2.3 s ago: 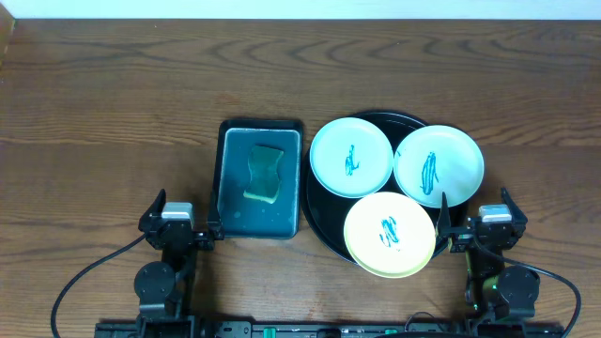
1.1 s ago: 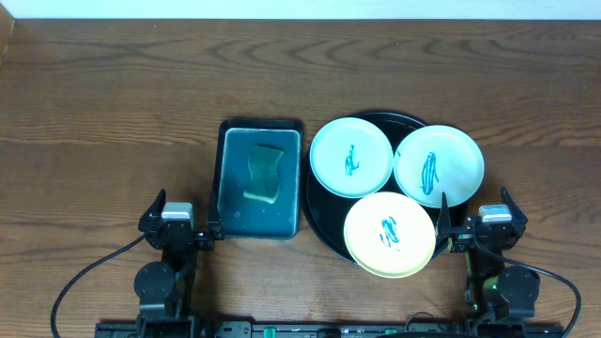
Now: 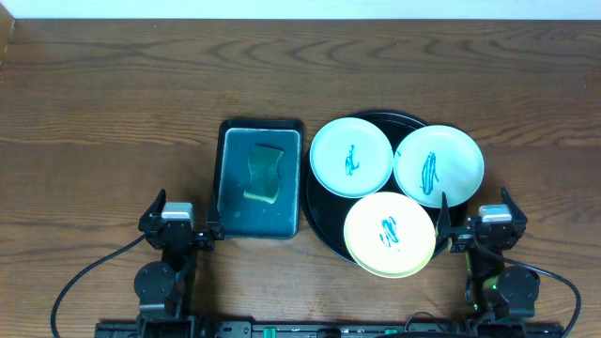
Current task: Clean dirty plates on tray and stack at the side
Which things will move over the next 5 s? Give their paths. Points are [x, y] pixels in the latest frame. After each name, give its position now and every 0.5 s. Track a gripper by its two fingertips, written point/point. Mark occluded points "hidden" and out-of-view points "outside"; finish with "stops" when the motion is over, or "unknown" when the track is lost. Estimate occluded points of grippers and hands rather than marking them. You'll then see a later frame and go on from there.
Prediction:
robot's left gripper: [166, 192]/[212, 193] [168, 194]/[211, 192] [167, 195]/[210, 188] [169, 198]/[213, 189] [176, 181]/[219, 171] [199, 147]/[238, 141] [242, 157]/[268, 157] [249, 168]/[269, 168] [245, 168]/[266, 169] [255, 172]/[276, 173] [263, 172]/[266, 172]
robot's right gripper: [444, 194]/[499, 190] [442, 193]/[495, 190] [439, 207]/[488, 207] [432, 214]/[480, 215] [417, 215]/[460, 215] stops

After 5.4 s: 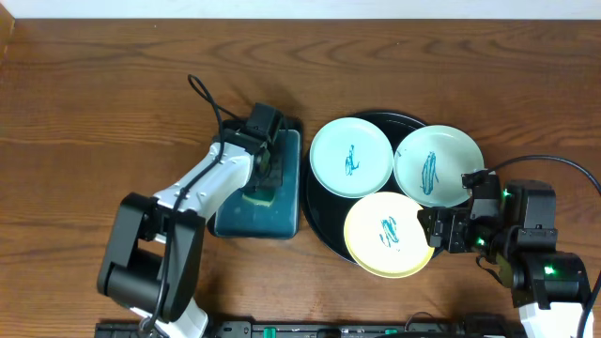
green and yellow sponge: [263, 177] [262, 181] [260, 185] [259, 186] [257, 181] [257, 181] [257, 181] [258, 182] [261, 183] [265, 182] [275, 173]
yellow plate: [390, 235] [390, 235] [390, 235] [392, 236] [399, 238] [399, 238] [397, 237] [388, 230] [373, 220] [366, 221] [365, 221]
light blue plate with small scribble: [351, 158] [351, 158] [351, 158] [351, 158] [351, 158] [351, 158] [351, 158] [352, 151] [354, 139] stops
robot's left gripper: [261, 177]/[263, 178] [257, 173]/[260, 173] [257, 189]/[260, 189] [255, 178]/[257, 177] [254, 176]/[257, 176] [254, 176]/[256, 176] [254, 176]/[256, 176] [254, 176]/[257, 176] [261, 178]/[264, 178] [263, 178]/[265, 178] [278, 168]/[280, 168]
robot's right gripper: [419, 214]/[458, 214] [418, 218]/[450, 220] [419, 227]/[438, 230] [419, 220]/[430, 222] [416, 222]/[428, 224] [424, 208]/[438, 209] [428, 222]/[442, 224] [423, 223]/[424, 223] [411, 220]/[411, 220] [408, 221]/[408, 221] [406, 222]/[406, 222]

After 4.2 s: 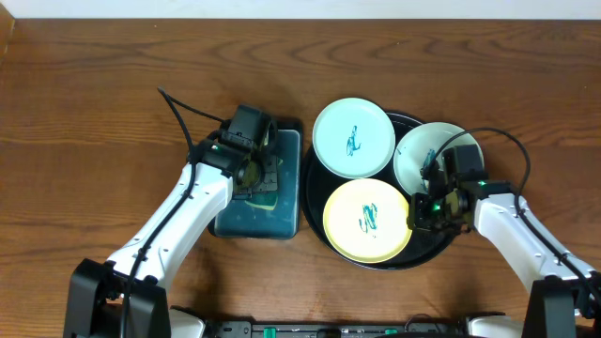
green and yellow sponge: [263, 183] [266, 181] [281, 167] [280, 160] [281, 159] [282, 159] [282, 159] [266, 160] [245, 167] [283, 162] [331, 180]
robot's left gripper: [262, 179]/[264, 179] [264, 176]/[267, 176] [278, 164]/[280, 164] [274, 157]/[276, 157] [274, 156]/[276, 156] [275, 156]/[276, 156] [275, 156]/[276, 157] [256, 155]/[258, 155] [235, 168]/[237, 167] [284, 150]/[286, 150] [337, 176]/[339, 176]

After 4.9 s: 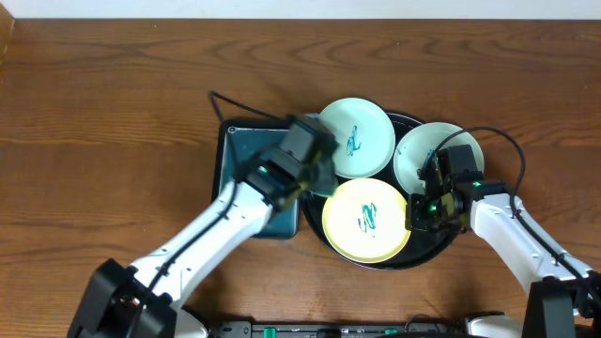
green and yellow sponge: [321, 171] [371, 214] [360, 210] [367, 207] [370, 208] [368, 208] [369, 208] [370, 208] [351, 201] [312, 186] [272, 172]
robot's left gripper: [325, 167]/[328, 167] [372, 214]/[374, 214] [358, 214]/[360, 214] [364, 199]/[366, 200] [374, 211]/[376, 211] [345, 201]/[347, 201] [364, 192]/[367, 192] [372, 210]/[374, 211] [345, 198]/[347, 198] [308, 183]/[311, 184] [266, 162]/[269, 162]

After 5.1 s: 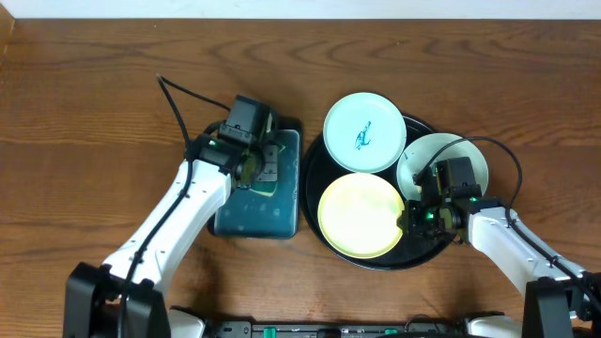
green and yellow sponge: [264, 169] [264, 180] stops
yellow plate: [362, 215] [363, 216] [376, 202] [394, 188] [393, 181] [369, 172] [363, 164] [370, 166] [397, 157] [489, 144] [535, 161]
robot's left gripper: [262, 164]/[264, 165] [262, 179]/[265, 179] stops
robot's right gripper: [399, 222]/[401, 223] [400, 222]/[400, 222] [417, 203]/[417, 203] [441, 192]/[441, 192] [437, 177]/[437, 177] [406, 161]/[406, 161] [398, 157]/[398, 157] [402, 155]/[402, 155] [440, 159]/[440, 159] [529, 166]/[529, 166] [568, 197]/[568, 197]

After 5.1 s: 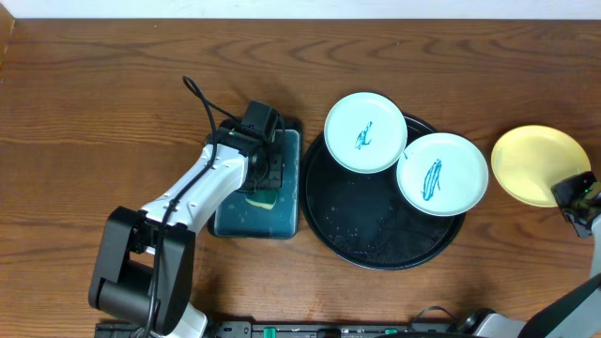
green and yellow sponge: [264, 183] [264, 183] [264, 183] [264, 183] [264, 183] [264, 183] [264, 183] [264, 183] [267, 172] [327, 185] [372, 206]
yellow plate: [541, 165] [531, 175] [525, 174] stops
light blue plate with long scribble: [442, 174] [442, 174] [442, 174] [442, 173] [441, 170] [441, 167] [432, 177] [407, 184] [384, 210] stops
robot's left gripper: [263, 179]/[265, 179] [263, 179]/[265, 179] [263, 179]/[265, 179] [263, 179]/[265, 179] [263, 179]/[265, 179] [263, 179]/[265, 179] [263, 179]/[265, 179] [263, 179]/[265, 180] [266, 167]/[269, 167] [332, 182]/[334, 182] [375, 204]/[378, 205]
robot's right gripper: [569, 202]/[569, 202] [558, 203]/[559, 205] [539, 176]/[547, 193] [484, 144]/[503, 155] [480, 155]/[497, 162] [482, 174]/[482, 174] [472, 189]/[472, 189] [447, 193]/[447, 193] [423, 216]/[423, 216] stops

